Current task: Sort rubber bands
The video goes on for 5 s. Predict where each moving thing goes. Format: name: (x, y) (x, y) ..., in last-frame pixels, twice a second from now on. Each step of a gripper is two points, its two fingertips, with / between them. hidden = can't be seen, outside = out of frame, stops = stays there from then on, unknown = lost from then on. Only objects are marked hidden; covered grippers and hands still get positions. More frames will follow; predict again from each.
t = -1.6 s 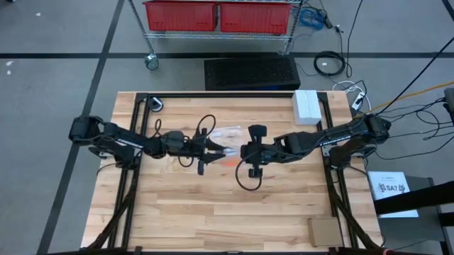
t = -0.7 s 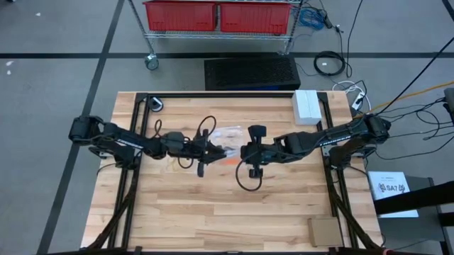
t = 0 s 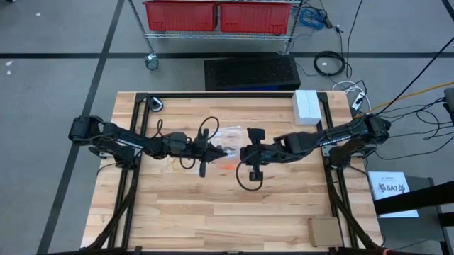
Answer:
clear bag of orange rubber bands: (229, 157) (230, 157) (231, 156) (231, 156) (231, 156) (230, 156) (230, 156) (229, 155) (237, 165) (254, 179) (265, 175)
robot's left gripper: (227, 154)/(227, 154) (227, 154)/(227, 154) (227, 155)/(227, 155) (227, 154)/(227, 154) (227, 154)/(227, 154) (227, 154)/(227, 154) (227, 154)/(227, 154) (227, 152)/(227, 152) (234, 164)/(234, 164) (257, 173)/(257, 173) (264, 156)/(265, 160)
robot's right gripper: (241, 155)/(241, 155) (232, 155)/(233, 148) (227, 156)/(227, 151) (230, 155)/(230, 154) (240, 158)/(240, 157) (253, 159)/(253, 158) (261, 159)/(261, 158) (265, 162)/(266, 156) (276, 178)/(276, 177) (286, 184)/(286, 184) (277, 173)/(277, 173)

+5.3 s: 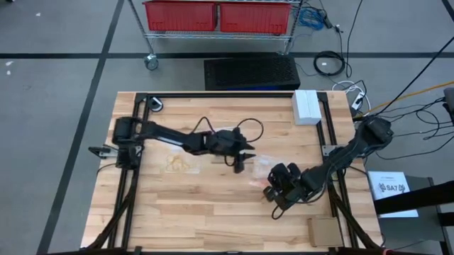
clear bag of orange rubber bands: (267, 173) (268, 172) (270, 167) (272, 165) (273, 164) (273, 164) (274, 164) (274, 163) (273, 161) stops
clear bag of black rubber bands: (228, 142) (228, 142) (232, 150) (234, 152) (233, 153) (232, 154) stops
robot's left gripper: (254, 149)/(255, 155) (231, 151)/(231, 152) (231, 165)/(231, 165) (227, 146)/(227, 146) (221, 155)/(221, 156) (220, 155)/(220, 155) (218, 151)/(218, 151) (216, 146)/(216, 146) (218, 148)/(219, 148) (218, 147)/(218, 147) (200, 142)/(200, 142)
robot's right gripper: (268, 178)/(268, 178) (275, 176)/(275, 176) (276, 169)/(276, 169) (271, 165)/(271, 165) (255, 157)/(255, 157) (252, 157)/(252, 157) (255, 156)/(255, 156) (266, 157)/(266, 157) (267, 152)/(267, 152) (263, 148)/(263, 148) (269, 150)/(269, 150)

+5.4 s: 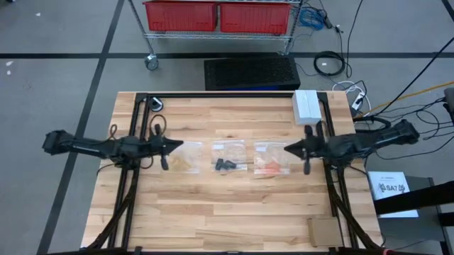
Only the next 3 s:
robot's left gripper: (185, 143)/(185, 143) (179, 133)/(179, 133) stops
robot's right gripper: (283, 149)/(283, 149) (286, 139)/(286, 139) (285, 134)/(285, 134) stops

